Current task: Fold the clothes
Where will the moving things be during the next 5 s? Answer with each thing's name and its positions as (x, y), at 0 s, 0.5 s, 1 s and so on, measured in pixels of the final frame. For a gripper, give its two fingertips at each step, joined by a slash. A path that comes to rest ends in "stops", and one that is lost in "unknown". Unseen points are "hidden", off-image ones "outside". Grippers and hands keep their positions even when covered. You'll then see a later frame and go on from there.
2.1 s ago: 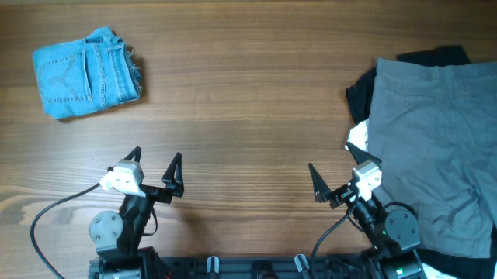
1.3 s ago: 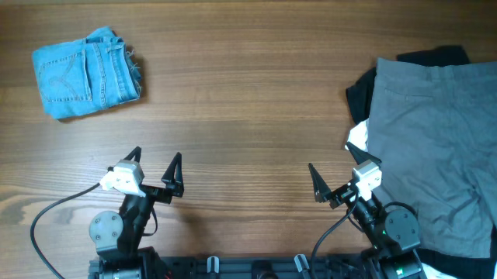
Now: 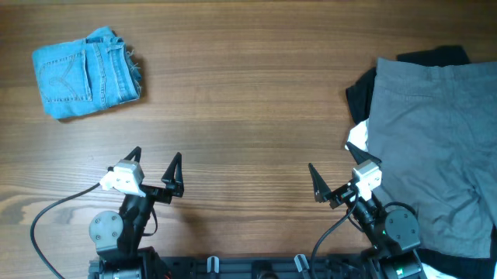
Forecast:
gray shorts: (444, 155) (444, 155) (444, 155) (445, 155) (409, 144) (339, 126) (317, 130) (317, 130) (317, 130) (307, 116) (291, 93)
white t-shirt: (454, 182) (454, 182) (454, 182) (454, 182) (422, 170) (366, 153) (356, 149) stops
black shorts: (454, 178) (454, 178) (454, 178) (454, 178) (419, 167) (353, 153) (335, 155) (335, 155) (335, 155) (328, 143) (315, 122)
small black garment: (408, 84) (408, 84) (408, 84) (408, 84) (420, 78) (429, 69) (415, 67) stops
robot's left gripper: (140, 148)/(177, 153) (135, 135)/(174, 144) (130, 113)/(164, 101) (131, 117)/(165, 105) (132, 121)/(166, 108) (76, 92)/(124, 79) (185, 80)/(218, 84) (223, 78)/(223, 78) (195, 67)/(222, 66) (228, 99)/(231, 98) outside
robot's right gripper: (310, 165)/(346, 144) (316, 160)/(353, 136) (324, 71)/(361, 72) (379, 115)/(387, 117) (436, 61)/(436, 61) (205, 123)/(237, 101) (333, 76)/(372, 87) (337, 80)/(376, 92) (354, 99)/(388, 116) stops

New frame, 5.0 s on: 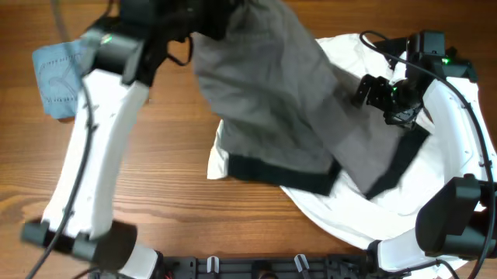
gray shorts: (291, 93) (213, 79) (66, 62) (168, 70) (264, 91) (353, 147) (343, 155) (343, 155) (291, 127) (251, 122) (247, 130)
white t-shirt: (356, 149) (356, 149) (356, 149) (372, 149) (394, 152) (398, 153) (398, 153) (398, 153) (401, 153) stops
black shorts: (315, 122) (240, 100) (89, 66) (178, 84) (279, 108) (382, 172) (377, 174) (377, 174) (381, 176) stops
small black garment: (415, 67) (412, 64) (412, 64) (431, 68) (457, 76) stops
robot's left gripper: outside outside outside outside outside (307, 45)/(343, 60) (238, 69)/(263, 76) (256, 75)/(272, 82) outside (44, 22)/(44, 22) (179, 54)/(202, 59)
robot's right gripper: (351, 102)/(385, 118) (333, 98)/(367, 109) (309, 118)/(319, 120) (475, 120)/(484, 136) (484, 91)/(495, 116) (477, 95)/(495, 126) (439, 94)/(461, 120) (433, 99)/(453, 126) (432, 100)/(453, 126) (356, 106)/(386, 119) (354, 109)/(385, 122)

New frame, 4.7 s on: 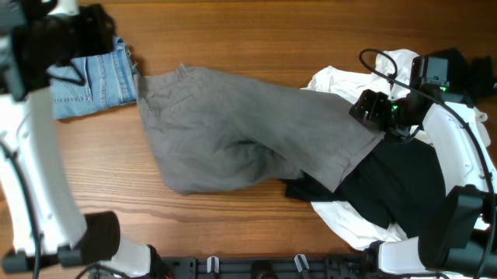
gray shorts: (247, 130) (247, 130) (225, 113) (180, 85) (180, 85) (180, 85) (180, 85) (219, 89) (229, 90) (229, 90) (273, 90)
white t-shirt: (404, 153) (404, 153) (404, 153) (394, 153) (449, 178) stops
black shorts: (384, 177) (384, 177) (381, 175) (361, 164) (443, 143) (448, 147) stops
robot's left gripper: (89, 28)/(114, 25) (190, 70)/(213, 77) (157, 55)/(157, 55) (87, 50)/(100, 41) (122, 22)/(155, 13) (107, 64)/(146, 52) (129, 86)/(164, 76) (127, 76)/(165, 66) (135, 51)/(170, 50) (111, 47)/(155, 44) (112, 53)/(156, 50)
robot's right gripper: (351, 112)/(380, 126) (354, 113)/(385, 126) (354, 110)/(385, 123) (308, 135)/(317, 135) (468, 119)/(475, 130) (413, 50)/(435, 63) (248, 99)/(268, 100) (395, 40)/(412, 56) (293, 96)/(320, 101) (270, 156)/(290, 151) (386, 57)/(387, 57)

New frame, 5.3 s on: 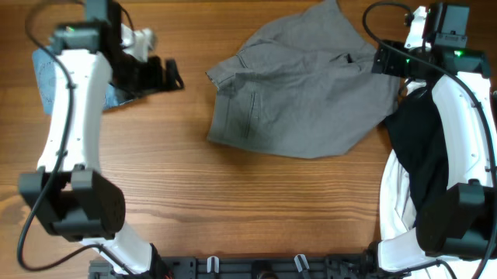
gray shorts: (303, 90) (299, 91) (296, 91) (296, 91) (295, 91) (295, 92) (290, 93) (265, 100) (233, 110) (211, 116) (213, 116)
robot's left gripper: (144, 89)/(180, 83) (217, 137)/(222, 137) (160, 114)/(176, 107) (215, 146)/(235, 146) (162, 116)/(167, 115) (210, 146)/(233, 144) (205, 149)/(205, 149) (195, 144)/(210, 139) (174, 136)/(174, 136) (108, 112)/(108, 111) (107, 111)/(107, 111)
robot's right gripper: (375, 58)/(409, 64) (350, 77)/(378, 85) (322, 140)/(348, 149) (329, 111)/(359, 120) (338, 119)/(370, 136) (337, 122)/(370, 137) (337, 124)/(370, 138) (336, 120)/(370, 135) (337, 122)/(371, 135) (296, 157)/(325, 155) (292, 127)/(292, 126)

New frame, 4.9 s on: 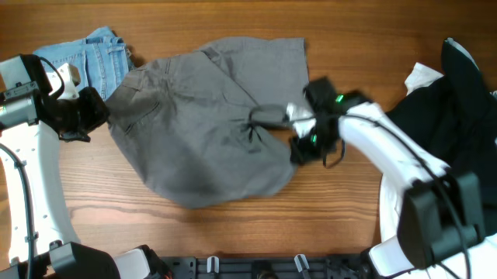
gray shorts: (211, 118) (221, 105) (223, 122) (233, 122) (244, 118) (255, 115) (265, 112) (272, 112) (278, 114) (280, 116) (275, 120)
robot's left gripper: (108, 112)/(108, 112) (104, 110)/(104, 110) (123, 103)/(123, 103) (121, 104)/(121, 104) (159, 106)/(167, 104) (166, 98)/(184, 95) (168, 103)/(187, 99) (168, 105)/(187, 101) (166, 112)/(189, 108) (177, 138)/(185, 136) (108, 149)/(108, 149)
robot's right gripper: (292, 160)/(293, 160) (320, 116)/(321, 116) (293, 104)/(314, 105) (298, 142)/(298, 142) (359, 85)/(359, 86) (336, 122)/(358, 132) (319, 144)/(338, 151) (312, 149)/(321, 152) (363, 162)/(363, 162) (365, 152)/(365, 152) (366, 171)/(366, 171)

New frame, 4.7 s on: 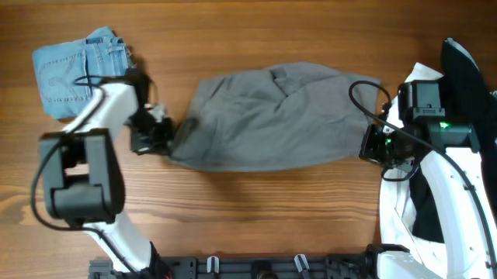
gray shorts: (276, 118) (274, 122) (272, 125) (258, 116) (234, 76) (227, 58) (221, 105) (227, 133) (225, 136) (243, 133) (258, 128)
robot's left gripper: (170, 153)/(170, 153) (119, 143)/(133, 133) (173, 174)/(187, 164) (144, 126)/(144, 126) (45, 47)/(45, 47) outside (139, 106)/(139, 106) (127, 159)/(134, 156) (114, 155)/(139, 144) (120, 134)/(144, 124) (146, 125)/(173, 118)
robot's right gripper: (366, 153)/(366, 154) (359, 158)/(360, 158) (358, 152)/(358, 152) (383, 125)/(383, 125) (410, 65)/(411, 66) outside (327, 134)/(330, 134) (305, 80)/(328, 79) (245, 77)/(265, 74) (335, 80)/(349, 88) (322, 76)/(326, 77)

